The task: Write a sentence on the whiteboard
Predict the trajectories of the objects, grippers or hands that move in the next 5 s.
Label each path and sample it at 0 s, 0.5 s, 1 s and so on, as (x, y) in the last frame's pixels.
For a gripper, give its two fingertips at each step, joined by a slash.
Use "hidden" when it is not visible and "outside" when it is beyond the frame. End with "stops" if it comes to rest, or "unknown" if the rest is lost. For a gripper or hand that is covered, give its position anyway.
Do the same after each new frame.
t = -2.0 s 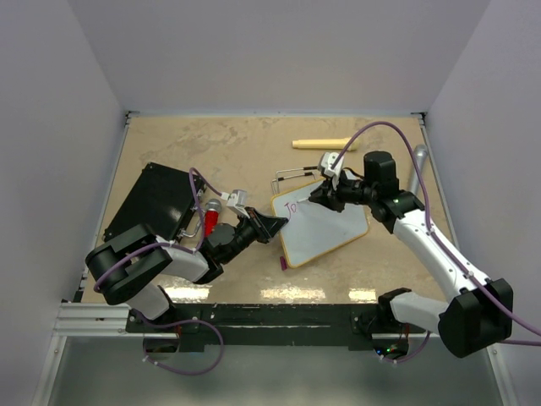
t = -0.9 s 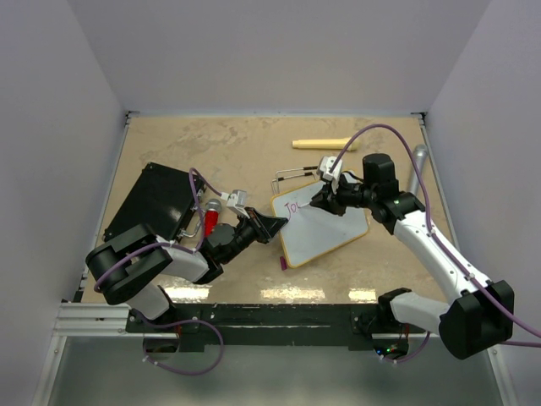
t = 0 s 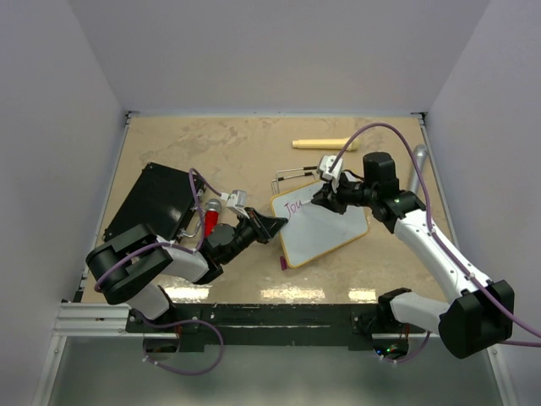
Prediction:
white marker pen: (314, 200) (311, 212) (317, 192) (322, 193) (327, 194) (330, 195) (331, 194) (333, 193) (326, 191) (323, 193) (322, 195)
robot's right gripper: (313, 199)/(314, 196) (310, 210)/(311, 208) (316, 191)/(317, 188) (333, 191)/(334, 188) (332, 192)/(333, 189) (331, 193)/(333, 190) (332, 194)/(333, 191) (335, 190)/(336, 188) (326, 190)/(327, 187) (321, 190)/(322, 188) (322, 193)/(323, 190)

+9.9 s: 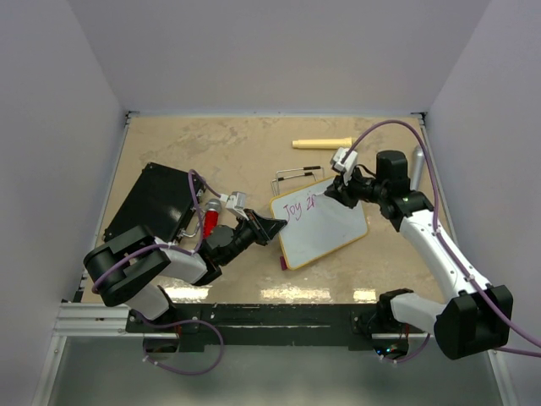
white marker pen: (327, 192) (328, 202) (331, 198) (334, 194) (336, 193) (336, 194) (336, 194) (336, 190) stops
robot's right gripper: (327, 191)/(328, 189) (328, 201)/(329, 199) (332, 193)/(333, 190) (336, 191)/(337, 188) (336, 191)/(338, 189) (337, 192)/(338, 189) (338, 193)/(339, 190) (337, 189)/(339, 187) (335, 190)/(337, 188) (340, 185)/(342, 183) (337, 185)/(339, 183)

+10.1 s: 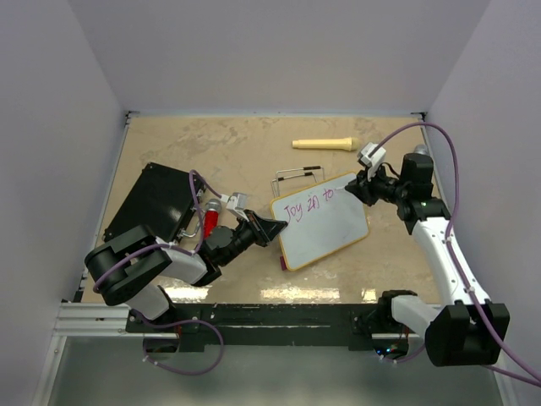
robot's right gripper: (347, 186)/(349, 184) (348, 186)/(350, 185) (348, 185)/(350, 183) (346, 186)/(348, 184) (346, 191)/(348, 189) (349, 187)/(350, 185) (348, 186)/(350, 184) (348, 188)/(350, 186) (349, 196)/(350, 194) (341, 197)/(343, 195) (346, 186)/(347, 184)

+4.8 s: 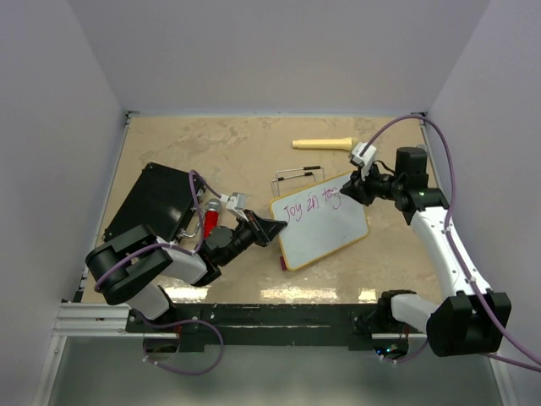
white marker pen: (342, 190) (347, 186) (349, 184) (349, 183) (350, 183) (351, 185) (351, 187) (353, 184) (354, 185) (354, 187) (353, 189)
robot's right gripper: (342, 189)/(344, 186) (348, 184)/(349, 182) (350, 183)/(352, 181) (349, 179)/(351, 177) (351, 179)/(353, 177) (351, 183)/(353, 181) (351, 186)/(353, 184) (355, 182)/(357, 180) (352, 182)/(354, 180) (351, 191)/(353, 189) (355, 187)/(357, 185)

